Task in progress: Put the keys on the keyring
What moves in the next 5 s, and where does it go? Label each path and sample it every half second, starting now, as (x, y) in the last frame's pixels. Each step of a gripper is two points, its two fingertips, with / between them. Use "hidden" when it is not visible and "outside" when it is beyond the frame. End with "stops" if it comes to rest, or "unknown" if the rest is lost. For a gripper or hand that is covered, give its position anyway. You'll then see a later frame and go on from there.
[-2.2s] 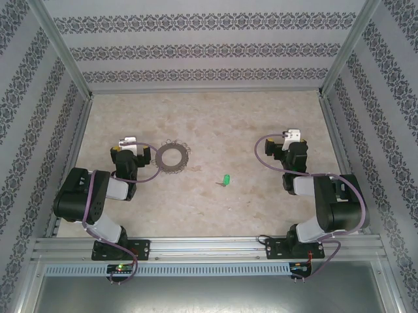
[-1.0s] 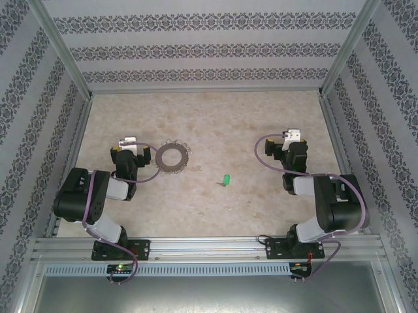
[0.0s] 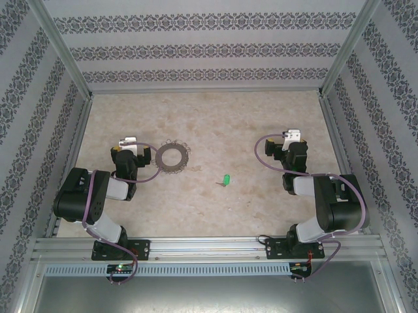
metal disc with small keyrings: (172, 157) (172, 157) (172, 157) (172, 157) (173, 161) (177, 172) (180, 178) (182, 177) (186, 178) stops
robot's left gripper: (121, 147)/(143, 146) (118, 140)/(142, 139) (137, 135)/(157, 131) (168, 151)/(187, 149) (171, 164)/(191, 164) (183, 178)/(202, 180) (182, 166)/(201, 167) (176, 172)/(194, 172) (183, 184)/(198, 183) (181, 179)/(195, 178) (173, 178)/(188, 177)
robot's right gripper: (272, 139)/(294, 140) (272, 130)/(297, 131) (233, 151)/(255, 148) (224, 159)/(246, 155) (231, 154)/(253, 150) (237, 155)/(259, 151) (239, 157)/(261, 154) (216, 173)/(233, 167) (211, 177)/(220, 171) (205, 192)/(210, 189) (202, 190)/(206, 189)

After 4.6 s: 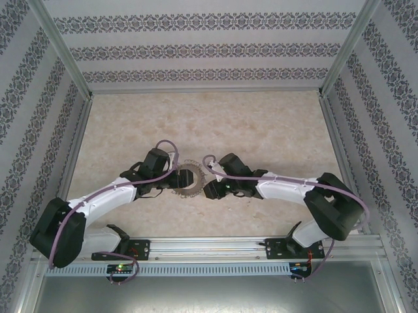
robot's left gripper: (178, 180)/(192, 179) (173, 177)/(188, 177) (173, 176)/(188, 176) (173, 176)/(187, 176) (172, 176)/(187, 176) (172, 176)/(187, 176) (172, 175)/(187, 176) (172, 175)/(187, 176) (172, 174)/(187, 175) (171, 173)/(187, 175) (170, 172)/(185, 175)

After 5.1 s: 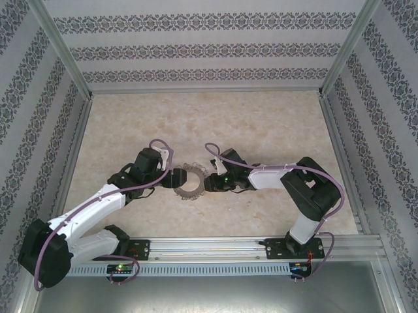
metal disc with small keyrings: (191, 181) (188, 181) (185, 181) (185, 181) (185, 181) (185, 181) (185, 181) (185, 181) (185, 179) (188, 174) (190, 171)
robot's right gripper: (204, 188)/(208, 188) (200, 184)/(204, 184) (200, 188)/(205, 188) (206, 189)/(211, 186) (208, 198)/(212, 191) (203, 196)/(207, 190) (200, 194)/(202, 189) (198, 191)/(199, 190) (195, 194)/(197, 188) (192, 190)/(193, 188) (196, 187)/(196, 186)

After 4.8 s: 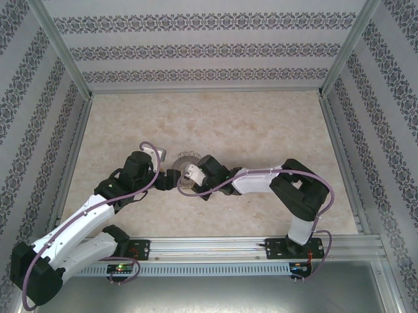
metal disc with small keyrings: (189, 171) (192, 171) (194, 172) (196, 174) (195, 173) (195, 173) (197, 176) (200, 183) (197, 193) (196, 196) (197, 197)
robot's left gripper: (164, 171)/(180, 174) (162, 172)/(178, 175) (162, 172)/(178, 175) (163, 172)/(178, 175) (163, 172)/(178, 175) (163, 172)/(178, 175) (163, 172)/(177, 175) (174, 168)/(181, 177) (193, 176)/(196, 186) (202, 180)/(203, 186) (205, 184)/(206, 188)
robot's right gripper: (194, 187)/(194, 187) (199, 182)/(199, 182) (207, 190)/(207, 190) (207, 190)/(208, 189) (206, 189)/(208, 187) (207, 187)/(207, 187) (209, 177)/(209, 177) (208, 177)/(208, 177) (206, 182)/(206, 182) (206, 187)/(206, 187) (206, 188)/(206, 188)

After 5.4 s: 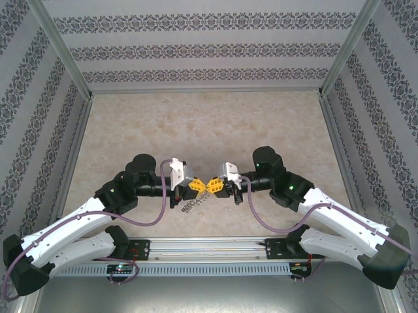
metal disc with small keyrings: (198, 197) (198, 202) (197, 205) (197, 206) (197, 206) (194, 204) (194, 204) (196, 201) (198, 198) (196, 198) (195, 200)
robot's left gripper: (205, 189)/(206, 189) (201, 201)/(201, 201) (201, 199)/(201, 200) (200, 199)/(200, 200) (200, 200)/(200, 200) (199, 198)/(199, 199) (197, 189)/(199, 198) (198, 190)/(199, 197) (200, 194)/(200, 194) stops
robot's right gripper: (207, 190)/(207, 190) (210, 191)/(210, 186) (207, 201)/(207, 195) (204, 202)/(204, 198) (203, 202)/(202, 197) (200, 199)/(200, 199) (202, 196)/(202, 196) (202, 193)/(202, 193) (202, 195)/(202, 192) stops

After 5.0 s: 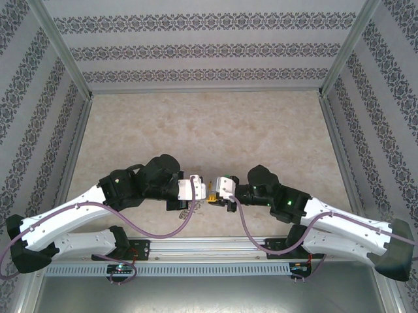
metal disc with small keyrings: (195, 200) (193, 200) (198, 199) (195, 201) (193, 204) (193, 202) (203, 205) (205, 199) (206, 195) (206, 192) (209, 212)
robot's left gripper: (200, 194)/(200, 195) (199, 194)/(199, 195) (189, 189)/(191, 199) (198, 190)/(199, 195) (202, 192)/(203, 197) (205, 194)/(205, 194) (206, 193)/(206, 194) (202, 179)/(204, 189) (203, 177)/(205, 188) (203, 176)/(205, 184) (203, 180)/(203, 181)
robot's right gripper: (203, 196)/(204, 191) (200, 194)/(200, 194) (206, 191)/(206, 191) (205, 193)/(205, 193) (206, 192)/(206, 192) (206, 189)/(206, 189) (207, 188)/(207, 188) (207, 187)/(207, 187) (208, 181)/(208, 181) (210, 181)/(210, 181) (208, 185)/(208, 185)

